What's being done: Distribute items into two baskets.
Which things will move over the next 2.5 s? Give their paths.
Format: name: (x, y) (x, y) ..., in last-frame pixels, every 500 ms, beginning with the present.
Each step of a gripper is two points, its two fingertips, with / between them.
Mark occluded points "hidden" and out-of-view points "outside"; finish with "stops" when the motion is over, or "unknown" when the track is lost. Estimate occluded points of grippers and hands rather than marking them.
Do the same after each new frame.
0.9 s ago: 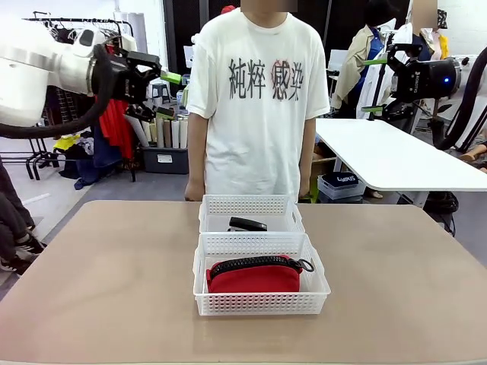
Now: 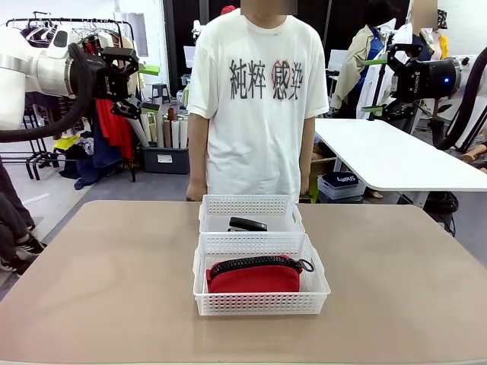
robot's left gripper: (161, 75)/(162, 108) (153, 59)/(160, 99) (140, 54)/(145, 95) stops

